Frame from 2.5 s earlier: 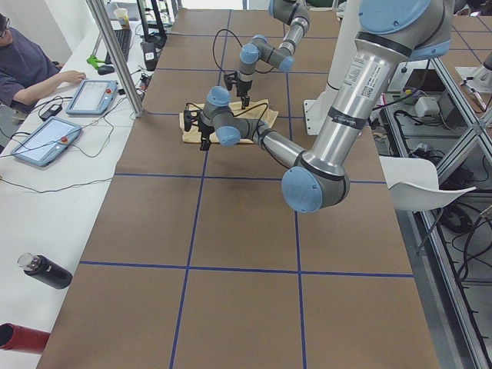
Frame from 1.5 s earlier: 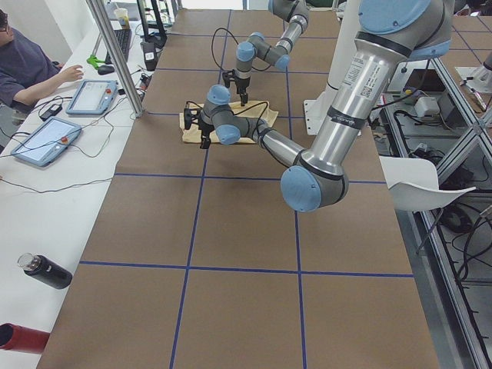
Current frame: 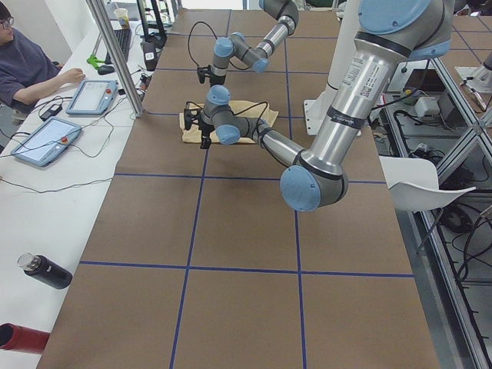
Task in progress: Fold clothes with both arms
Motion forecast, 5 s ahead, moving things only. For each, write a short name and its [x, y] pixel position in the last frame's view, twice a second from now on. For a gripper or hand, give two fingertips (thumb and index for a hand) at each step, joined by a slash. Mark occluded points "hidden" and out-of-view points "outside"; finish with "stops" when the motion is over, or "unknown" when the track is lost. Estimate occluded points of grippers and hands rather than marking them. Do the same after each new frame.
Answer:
human hand on the left: [78, 71]/[85, 75] [77, 69]/[84, 71] [77, 69]/[83, 69] [79, 71]/[85, 73] [78, 70]/[85, 73] [76, 68]/[83, 69] stops
robot's left gripper: [202, 148]/[200, 131] [202, 148]/[201, 131] [202, 148]/[200, 131] [202, 147]/[201, 130] [216, 135]/[213, 118] [239, 132]/[233, 114] [261, 142]/[254, 125] [268, 142]/[261, 127] [268, 141]/[261, 127] [268, 144]/[261, 131] [267, 143]/[262, 134]
robot's right gripper: [216, 104]/[212, 93] [213, 106]/[210, 94] [208, 101]/[205, 89] [207, 97]/[204, 86] [216, 93]/[214, 84] [230, 89]/[230, 81] [240, 88]/[241, 81] stops

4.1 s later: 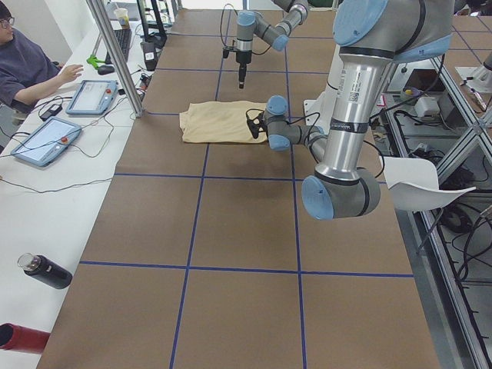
human hand on the left: [75, 66]/[82, 65] [74, 66]/[83, 67] [73, 65]/[83, 68] [72, 65]/[84, 70] [76, 72]/[82, 75] [76, 72]/[82, 75] [76, 72]/[81, 75] [76, 69]/[81, 73] [66, 68]/[71, 72] [52, 67]/[57, 72] outside
robot's right gripper: [242, 88]/[243, 82] [242, 88]/[243, 82] [242, 88]/[243, 82] [243, 89]/[244, 82] [255, 99]/[260, 93] [269, 110]/[275, 103] [270, 114]/[277, 107] [270, 115]/[277, 108] [271, 115]/[276, 110] [270, 114]/[273, 111] [270, 113]/[272, 112]

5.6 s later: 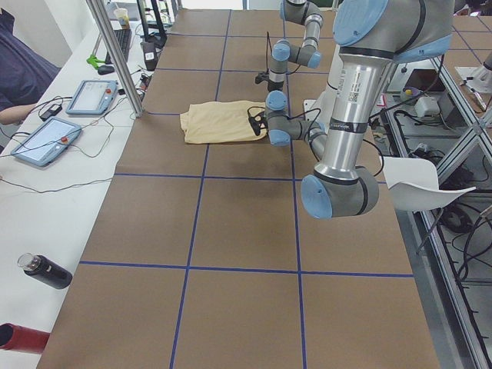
pale yellow garment: [228, 122] [228, 122] [228, 122] [228, 122] [228, 122] [228, 122] [230, 122] [236, 123] [241, 123] [240, 123] [233, 124]
human hand on the left: outside outside outside outside [15, 95]/[10, 101] [22, 101]/[16, 107] [26, 106]/[20, 112] [26, 109]/[20, 116] [27, 113]/[20, 120] stops
human hand on the right: outside outside outside outside [6, 43]/[11, 40] [12, 79]/[10, 80] [16, 106]/[10, 110] [16, 107]/[11, 112] stops
robot's left gripper: [268, 133]/[268, 132] [268, 133]/[268, 132] [268, 133]/[268, 132] [268, 133]/[268, 133] [268, 133]/[268, 133] [268, 133]/[268, 132] [269, 130]/[269, 130] [286, 123]/[286, 122] [293, 119]/[292, 118] [273, 116]/[273, 116] [242, 118]/[242, 118]
robot's right gripper: [270, 113]/[272, 112] [269, 113]/[272, 111] [266, 113]/[271, 109] [265, 113]/[271, 109] [266, 113]/[270, 111] [267, 112]/[268, 111] [270, 106]/[270, 106] [281, 102]/[281, 102] [275, 99]/[276, 98] [251, 88]/[252, 88] [233, 93]/[234, 93]

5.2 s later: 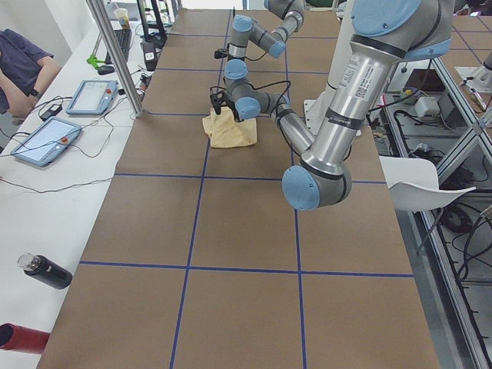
robot's left gripper: [235, 122]/[235, 121] [222, 128]/[222, 127] [216, 130]/[216, 130] [215, 132]/[214, 132] [212, 136]/[209, 128] [204, 142]/[199, 126] [199, 148]/[196, 131] [199, 151]/[196, 134] [199, 154]/[196, 137] [198, 156]/[195, 139] [195, 158]/[192, 140]
robot's right gripper: [229, 95]/[229, 95] [218, 102]/[219, 102] [213, 106]/[213, 106] [212, 108]/[213, 108] [207, 106]/[212, 104] [204, 103]/[214, 98] [223, 115]/[230, 108] [228, 125]/[230, 114] [213, 125]/[214, 114] [203, 122]/[204, 111] [197, 116]/[198, 105]

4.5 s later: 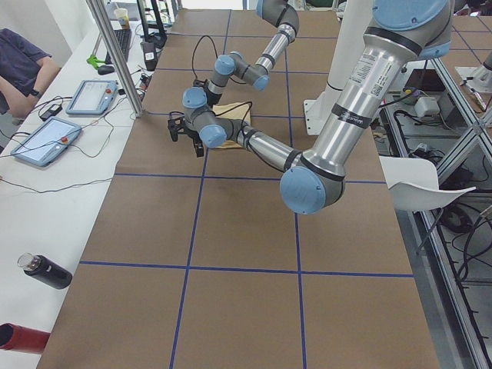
human hand on the left: [27, 115]/[20, 121] [27, 115]/[20, 121] [27, 115]/[20, 121] [18, 92]/[18, 97] [5, 57]/[15, 61] [3, 58]/[11, 60] [2, 58]/[7, 60] [1, 58]/[5, 60] outside outside outside
robot's left gripper: [198, 156]/[195, 139] [195, 158]/[192, 140] [190, 165]/[191, 146] [179, 173]/[181, 153] [176, 190]/[181, 170] [172, 212]/[182, 194] [165, 240]/[181, 220] [192, 259]/[203, 235] [200, 267]/[210, 242] [207, 273]/[216, 247] [209, 273]/[215, 246]
robot's right gripper: [203, 122]/[204, 111] [197, 116]/[198, 105] [198, 91]/[199, 81] [206, 63]/[207, 54] [215, 51]/[216, 41] [220, 35]/[221, 25] [231, 19]/[230, 12] [243, 12]/[243, 7] [247, 9]/[248, 4] stops

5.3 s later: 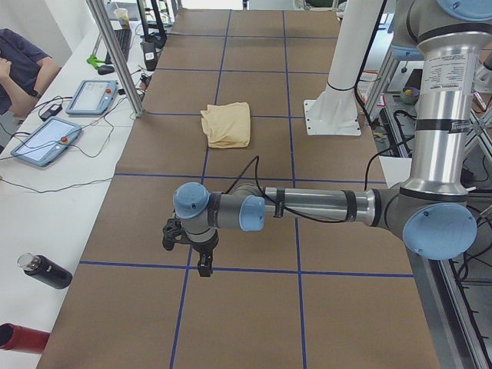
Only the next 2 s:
human hand on the left: [2, 59]/[8, 62] [2, 60]/[8, 62] [6, 57]/[15, 59] [12, 52]/[26, 55] [17, 48]/[35, 52]

